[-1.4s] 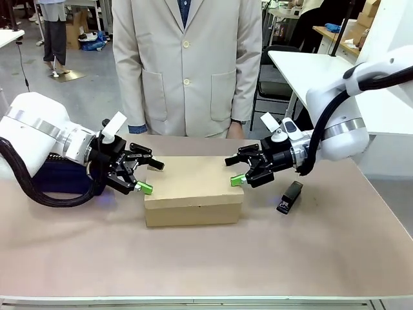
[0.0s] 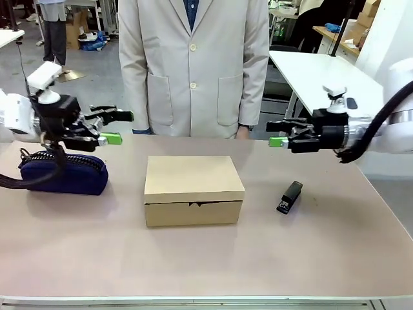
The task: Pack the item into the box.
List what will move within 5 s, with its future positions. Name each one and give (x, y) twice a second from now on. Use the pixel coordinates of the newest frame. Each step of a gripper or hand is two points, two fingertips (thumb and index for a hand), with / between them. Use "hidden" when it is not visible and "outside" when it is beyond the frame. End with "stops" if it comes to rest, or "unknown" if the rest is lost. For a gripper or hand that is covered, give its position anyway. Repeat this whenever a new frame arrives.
brown cardboard box: (194, 191) (194, 191) (194, 191) (194, 191) (194, 191) (193, 190) (192, 190) (193, 174) (195, 172) (198, 174) (201, 176)
hand on the left: outside outside outside outside outside outside (143, 151)/(139, 169) (170, 119)/(160, 133) (173, 120)/(164, 132) (171, 129)/(163, 141) (168, 138)/(163, 149)
hand on the right: (236, 144)/(240, 153) (233, 143)/(237, 152) (230, 142)/(234, 151) (237, 143)/(241, 152) (239, 143)/(243, 152) (240, 146)/(244, 158) (242, 149)/(245, 167) (255, 141)/(258, 159) (250, 140)/(251, 157) (240, 142)/(241, 157) (230, 143)/(230, 157)
robot's left gripper: (124, 142)/(136, 119) (83, 112)/(102, 111) (32, 90)/(44, 120) (1, 102)/(9, 140) (10, 104)/(15, 142) stops
robot's right gripper: (263, 129)/(267, 142) (304, 134)/(311, 132) (374, 149)/(391, 126) (392, 155)/(410, 129) (395, 152)/outside stops

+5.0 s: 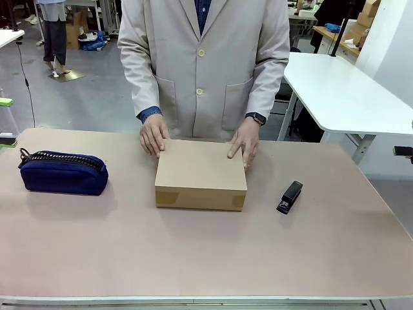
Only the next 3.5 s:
hand on the right: (230, 143)/(230, 157) (227, 144)/(230, 157) (227, 146)/(230, 157) (229, 145)/(231, 156) (225, 140)/(231, 149) (232, 141)/(237, 150) stops

